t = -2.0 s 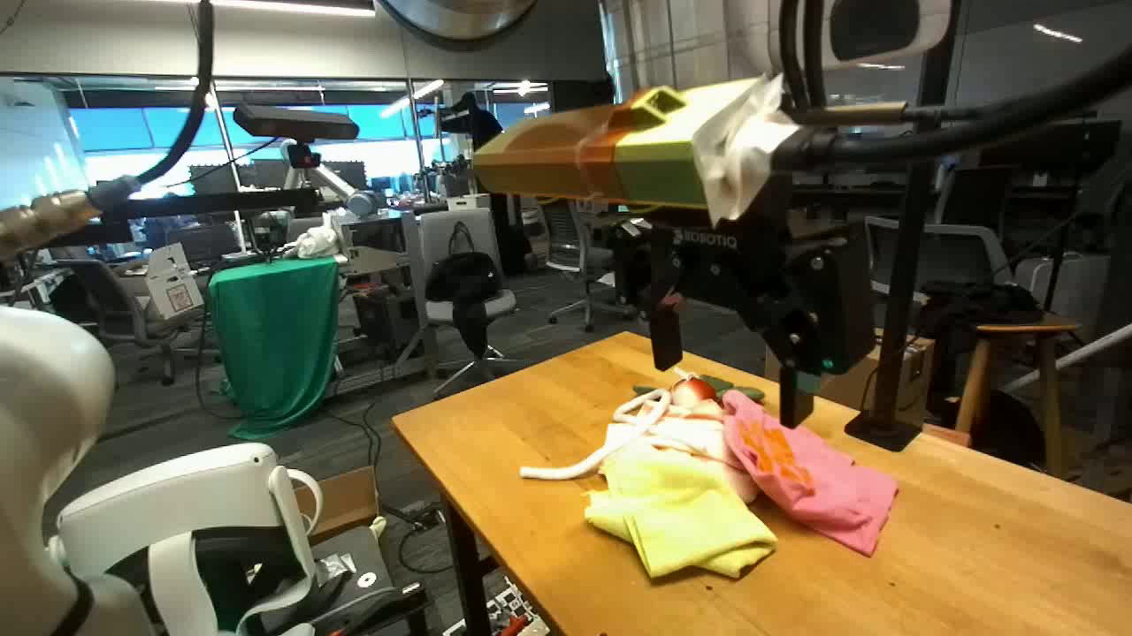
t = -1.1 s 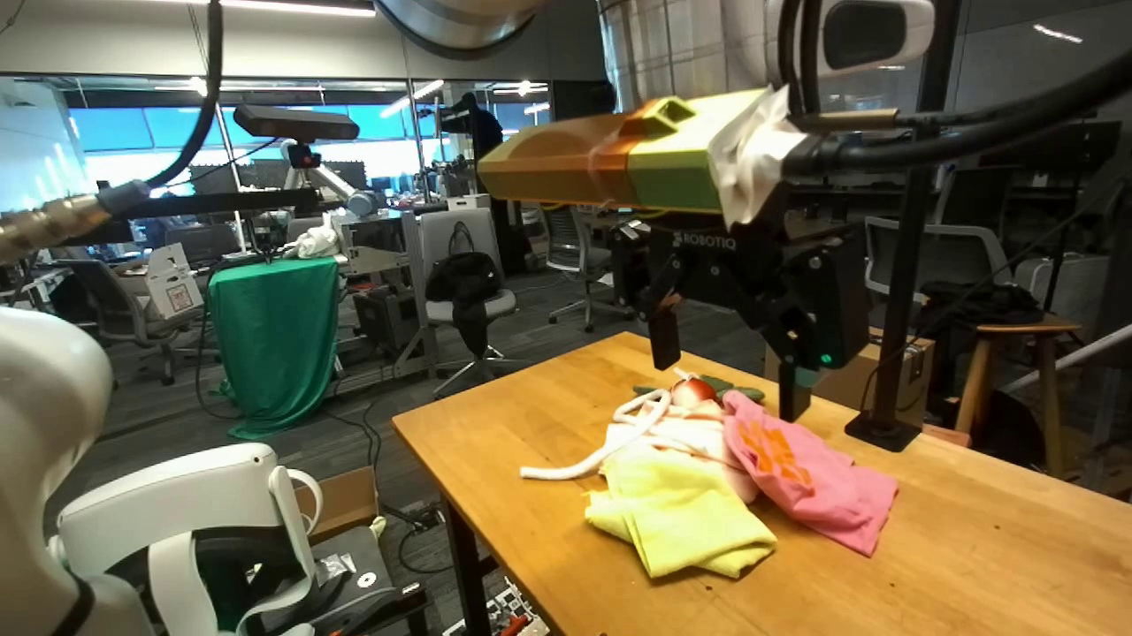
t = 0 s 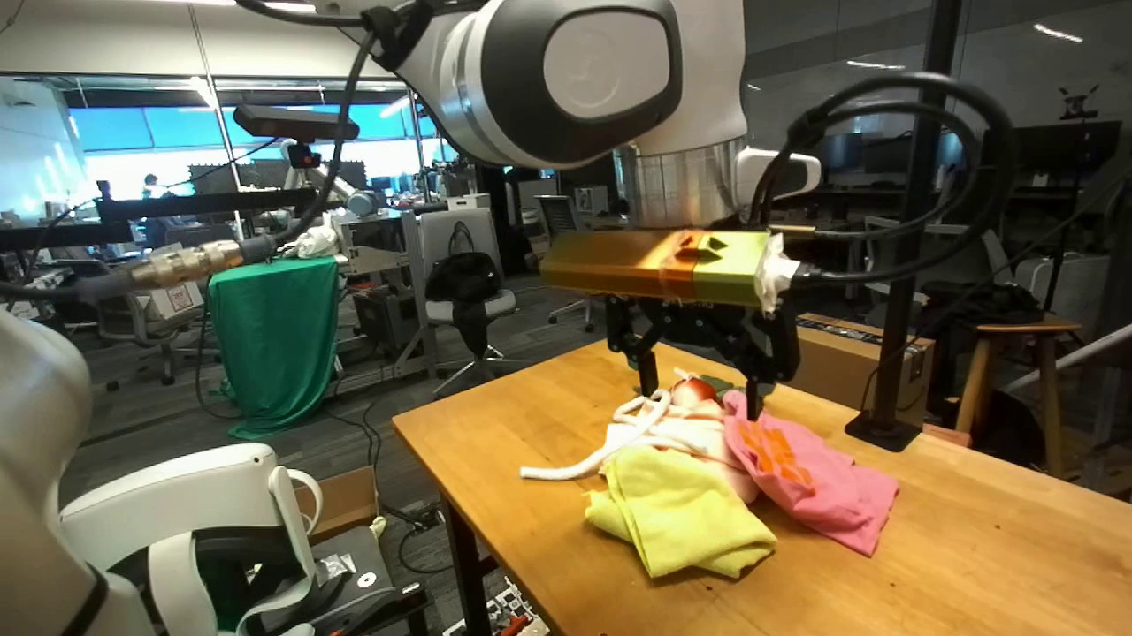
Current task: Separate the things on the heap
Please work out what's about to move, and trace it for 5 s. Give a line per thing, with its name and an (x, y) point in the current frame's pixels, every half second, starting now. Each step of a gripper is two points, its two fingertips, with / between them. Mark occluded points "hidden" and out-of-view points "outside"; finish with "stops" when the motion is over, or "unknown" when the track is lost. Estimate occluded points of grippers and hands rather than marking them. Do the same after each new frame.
gripper: (754, 414)/(656, 394) (737, 474)/(646, 448) (730, 495)/(645, 470) (729, 496)/(649, 474) (712, 495)/(638, 474) (701, 507)/(630, 484) (695, 522)/(625, 497) (695, 530)/(625, 504) (688, 534)/(633, 514) (670, 531)/(652, 526) (655, 539)/(643, 535)

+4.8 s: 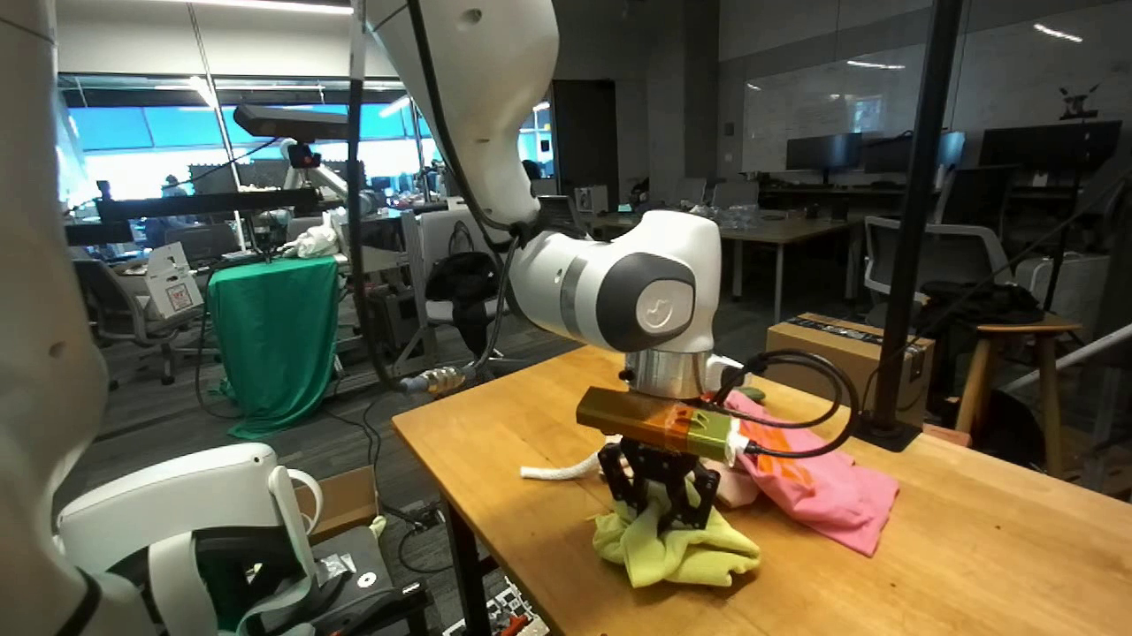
yellow cloth: (676, 534) (697, 507) (730, 477) (783, 466) (899, 505) (1046, 566) (1114, 597) hidden hidden hidden hidden
gripper: (657, 540)/(644, 536) (676, 516)/(663, 513) (717, 478)/(702, 476) (746, 473)/(729, 471) (867, 513)/(844, 510) (1072, 590)/(1037, 583) outside outside outside (1052, 522)/(910, 495) (881, 470)/(783, 452)

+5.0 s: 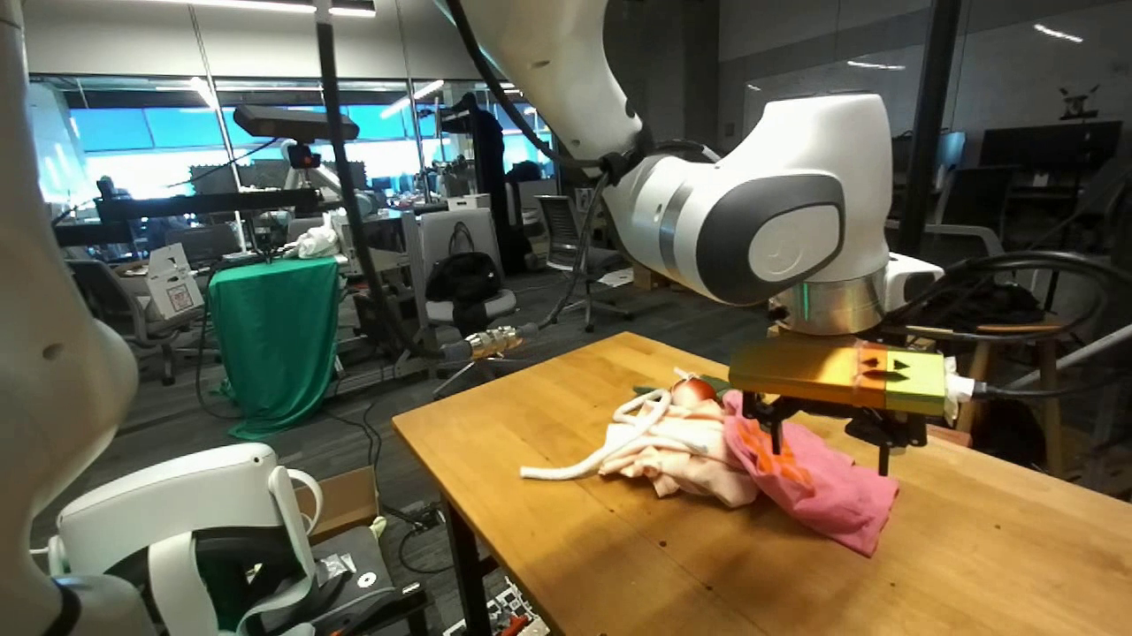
pink cloth with orange print: (808, 473) (808, 473) (808, 473) (809, 474) (813, 475) (823, 470) (837, 463) (856, 457) (966, 477) (952, 493) (937, 509)
gripper: (881, 470)/(783, 452) (833, 464)/(746, 452) (814, 469)/(732, 459) (809, 486)/(729, 482) (826, 492)/(760, 497) (806, 482)/(787, 485) (807, 482)/(801, 483) (893, 445)/(886, 447) (982, 415)/(975, 417) (1008, 422)/(966, 436) (1040, 416)/(941, 450)

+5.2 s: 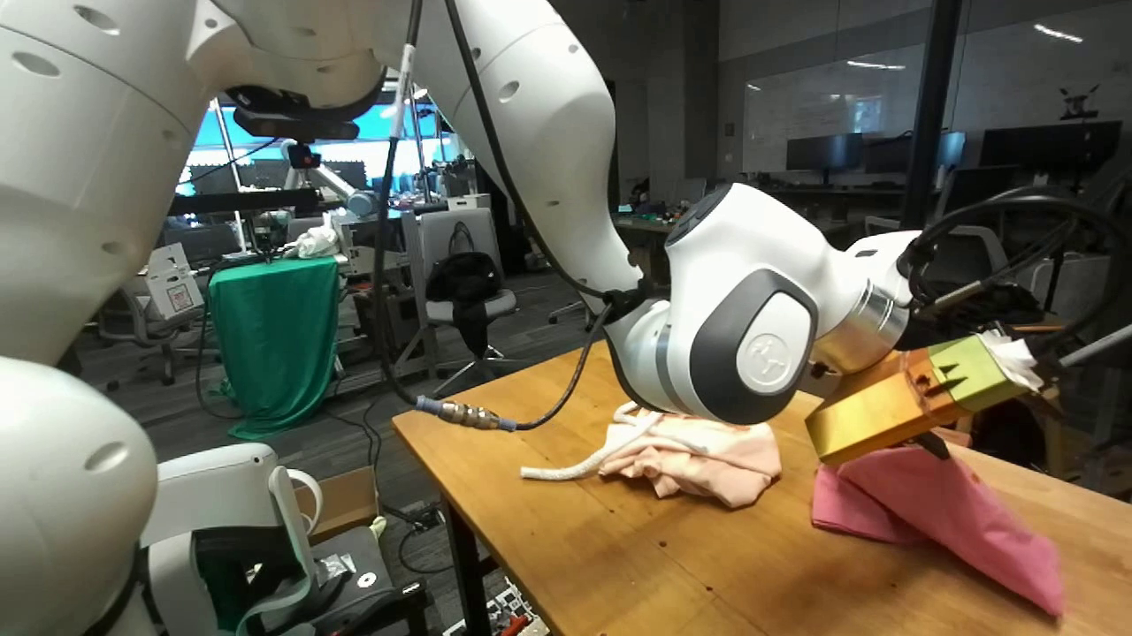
gripper: (1047, 413)/(944, 450) (1040, 382)/(932, 424) (944, 427)/(836, 443) (855, 451)/(755, 445) (743, 471)/(654, 451) (679, 461)/(599, 431) (647, 462)/(579, 422) (649, 466)/(584, 430) (646, 458)/(582, 431) (645, 442)/(582, 423) (647, 435)/(590, 413)

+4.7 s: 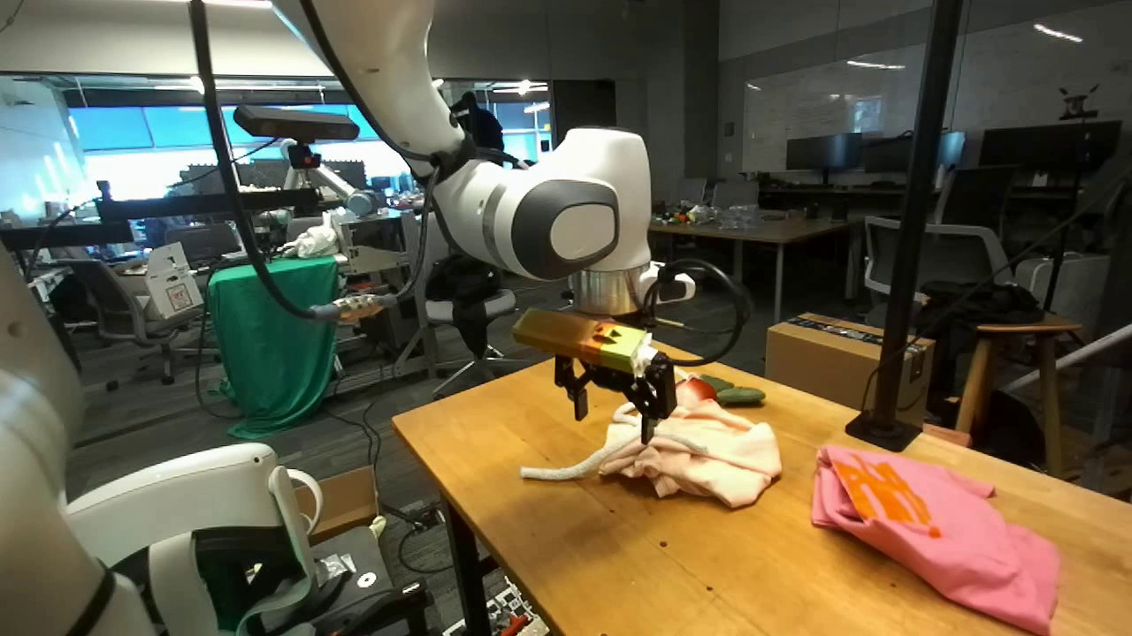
gripper: (646, 438)/(584, 418) (643, 434)/(587, 412) (616, 432)/(569, 406) (602, 444)/(559, 418) (616, 451)/(572, 431) (628, 446)/(582, 430) (637, 430)/(591, 419) (654, 431)/(606, 422) (667, 436)/(618, 427) (662, 438)/(632, 433) (649, 437)/(644, 436)

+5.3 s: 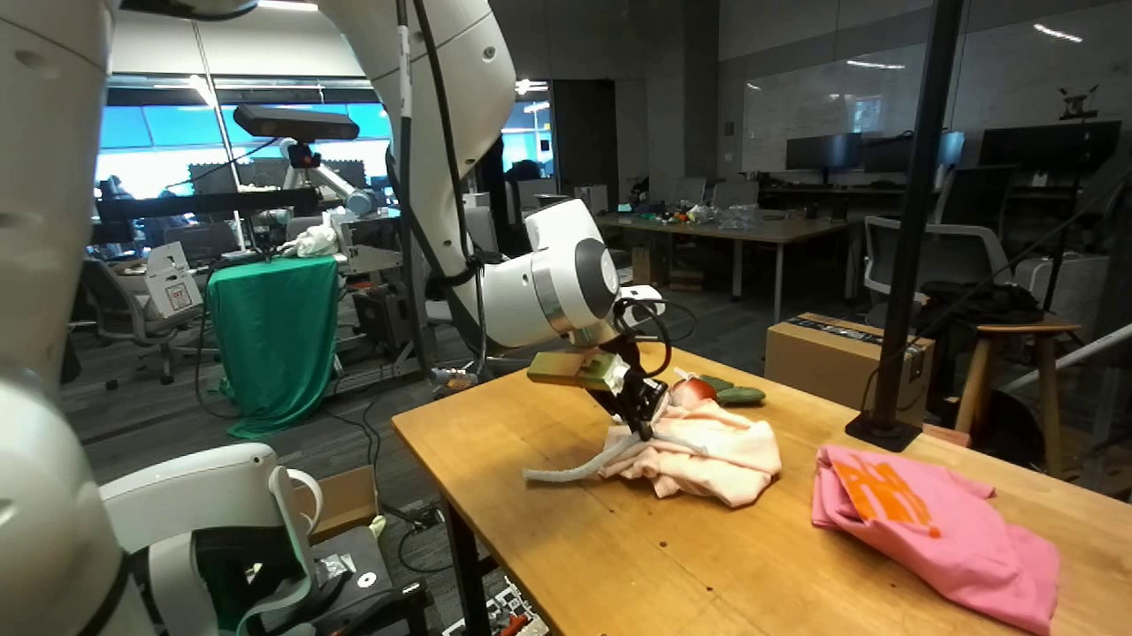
white rope: (624, 440) (610, 436) (595, 433) (581, 428) (574, 424) (559, 418) (542, 418) (538, 424) (534, 430) stops
gripper: (646, 435)/(640, 434) (639, 429)/(633, 428) (599, 433)/(593, 432) (571, 424)/(566, 422) (564, 420)/(559, 417) (535, 411)/(530, 408) (504, 412)/(499, 408) (492, 421)/(480, 412) (508, 434)/(471, 409) (561, 436)/(512, 421) (586, 415)/(536, 407)

